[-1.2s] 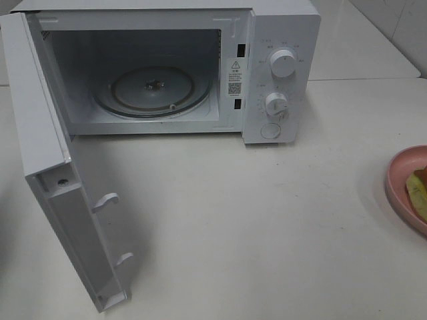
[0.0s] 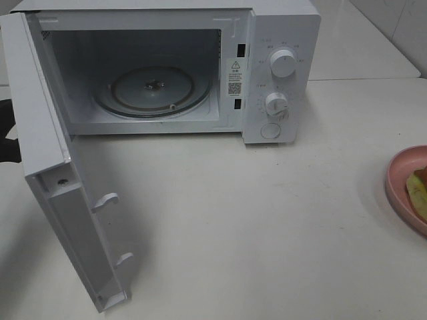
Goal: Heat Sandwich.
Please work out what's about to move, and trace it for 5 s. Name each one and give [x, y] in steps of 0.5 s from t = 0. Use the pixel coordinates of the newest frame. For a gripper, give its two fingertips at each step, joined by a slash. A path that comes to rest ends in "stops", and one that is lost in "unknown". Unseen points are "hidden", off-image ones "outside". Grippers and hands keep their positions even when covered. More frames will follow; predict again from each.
white microwave door: [57, 147] [109, 124] [134, 101] [138, 94] [138, 94] [139, 91] [140, 89] stops
black robot gripper: [28, 149]/[21, 107] [83, 149]/[74, 107] [138, 139]/[121, 98] [179, 117]/[156, 82] [207, 93]/[181, 64] [227, 94]/[201, 66] [242, 92]/[217, 63] [250, 92]/[224, 63] [248, 92]/[222, 64] [226, 96]/[202, 72] [223, 133]/[220, 109]

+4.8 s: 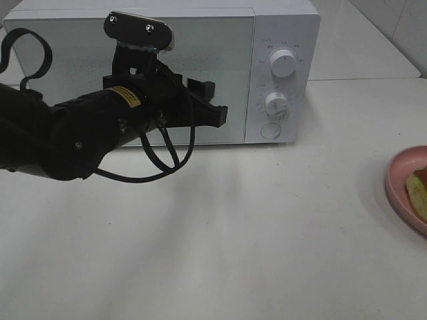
black robot gripper: [225, 114]/[213, 89] [219, 162]/[230, 141] [199, 205]/[218, 191] [113, 186]/[127, 174] [27, 167]/[36, 157] outside outside outside outside outside outside

